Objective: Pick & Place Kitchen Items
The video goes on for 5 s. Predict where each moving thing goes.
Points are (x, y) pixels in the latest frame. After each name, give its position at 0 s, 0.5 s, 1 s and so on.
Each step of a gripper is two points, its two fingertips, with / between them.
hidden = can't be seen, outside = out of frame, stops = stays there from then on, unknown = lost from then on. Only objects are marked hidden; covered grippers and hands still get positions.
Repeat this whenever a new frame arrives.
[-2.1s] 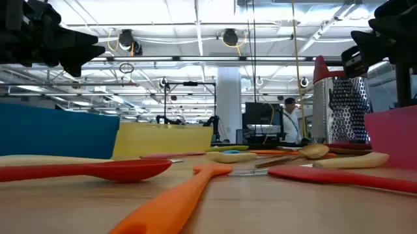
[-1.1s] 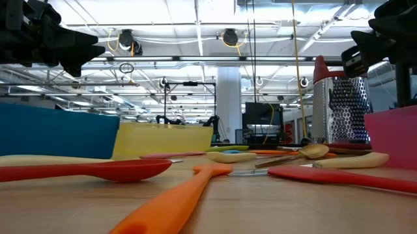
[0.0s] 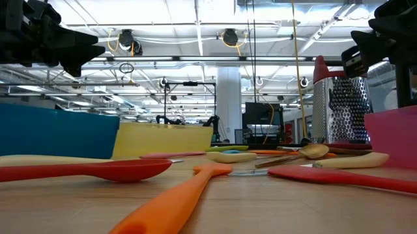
robot's right gripper: (369, 43)/(354, 52) (369, 43)/(354, 52) (369, 43)/(354, 52) (369, 43)/(354, 52) (369, 43)/(354, 52) (369, 43)/(354, 52) (369, 43)/(354, 52) (369, 43)/(354, 52) (369, 42)/(354, 52) (368, 39)/(353, 48) (332, 56)/(325, 63)

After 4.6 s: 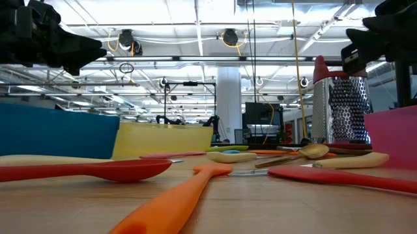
dark wooden spoon: (328, 150) (328, 150) (328, 150) (328, 150) (328, 150) (328, 150) (328, 150) (328, 150) (328, 149) (328, 144) (327, 77)
robot's left gripper: (107, 50)/(102, 42) (107, 43)/(101, 34) (106, 39)/(101, 29) outside outside (164, 33)/(171, 31) (165, 40)/(172, 38) stops
robot's right gripper: (361, 42)/(348, 50) (329, 58)/(324, 64) (319, 67)/(318, 71) (318, 65)/(317, 69) (306, 52)/(305, 55) (297, 86)/(296, 88) (301, 125)/(302, 126) (314, 150)/(315, 148) (316, 153)/(316, 152) (310, 140)/(310, 140) (287, 60)/(287, 62)

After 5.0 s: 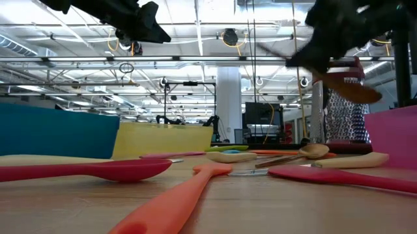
dark wooden spoon: (327, 77) (351, 40) (376, 37) (397, 94) (403, 100) (410, 101) hidden hidden hidden hidden hidden
robot's left gripper: (165, 40)/(171, 39) (164, 44)/(170, 42) (164, 45)/(170, 42) (164, 45)/(170, 42) (164, 44)/(170, 42) (164, 44)/(171, 42) (164, 45)/(171, 42) (163, 46)/(170, 43) (163, 46)/(170, 42) (177, 45)/(182, 40) (189, 50)/(194, 44)
robot's right gripper: (287, 60)/(287, 62) (324, 11)/(321, 17) (380, 32)/(380, 39) outside outside outside outside outside outside outside (339, 15)/(332, 23)

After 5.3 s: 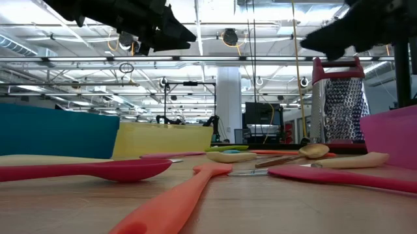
light wooden spoon: (297, 156) (297, 156) (297, 156) (301, 157) (296, 156) (306, 96) (369, 35) (382, 66) (395, 97) hidden hidden
wooden-handled knife: (317, 166) (315, 166) (313, 166) (312, 166) (311, 166) stops
robot's right gripper: (305, 37)/(300, 42) (283, 84)/(274, 86) (295, 145)/(286, 145) (304, 157)/(296, 157) (300, 156)/(299, 156) (296, 100)/(295, 100) (380, 22)/(379, 24) outside outside outside outside

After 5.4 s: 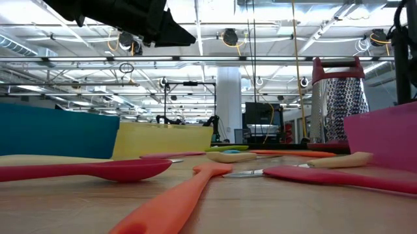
red silicone spoon: (81, 171) (81, 171) (81, 171) (81, 171) (81, 171) (82, 168) (91, 162) (166, 106) (216, 90) (233, 84) (250, 77)
robot's left gripper: (192, 41)/(196, 38) (197, 23)/(198, 11) (215, 7)/outside (187, 48)/(187, 25) (76, 148)/(63, 135) (74, 174)/(66, 174) (106, 169)/(106, 169) (198, 100)/(198, 100) (235, 90)/(235, 91) (263, 75)/(263, 76) (264, 76)/(264, 76)
robot's right gripper: outside (359, 23)/(353, 33) (314, 23)/(310, 26) (278, 36)/(270, 41) (259, 42)/(253, 44) (256, 30)/(251, 34) (256, 30)/(251, 34) (277, 46)/(263, 52) (308, 58)/(285, 52) (291, 70)/(276, 58) (283, 59)/(281, 58)

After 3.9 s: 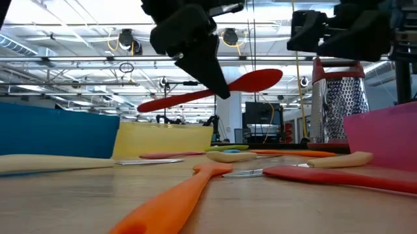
red silicone spoon: (213, 92) (230, 85) (247, 78) (264, 72) (320, 47) (412, 29) hidden (403, 83) (403, 88) hidden hidden
pink plastic bin: (386, 137) (386, 137) (386, 137) (386, 137) (386, 137) (386, 137) (386, 137) (383, 137) (369, 137) (361, 136) (361, 136)
wooden-handled knife: (307, 166) (307, 166) (307, 166) (307, 166) (307, 166) (307, 166) (307, 166) (302, 166) (278, 167) (264, 168) (264, 168)
red silicone spatula: (343, 179) (343, 179) (343, 179) (343, 179) (343, 179) (343, 179) (343, 179) (342, 179) (336, 180) (332, 181) (332, 181)
robot's left gripper: (229, 92)/(229, 93) (263, 73)/(263, 74) (264, 76)/(264, 76) (263, 76)/(264, 76) (261, 37)/(262, 35) (254, 43)/(255, 42) (258, 37)/(260, 36) (252, 47)/(254, 47) (249, 51)/(251, 51) (251, 48)/(253, 47) (251, 48)/(253, 48)
robot's right gripper: (313, 50)/(287, 47) (296, 75)/(278, 62) (282, 61)/(281, 60) (292, 54)/(291, 53) (355, 0)/(351, 0) outside outside outside outside outside outside

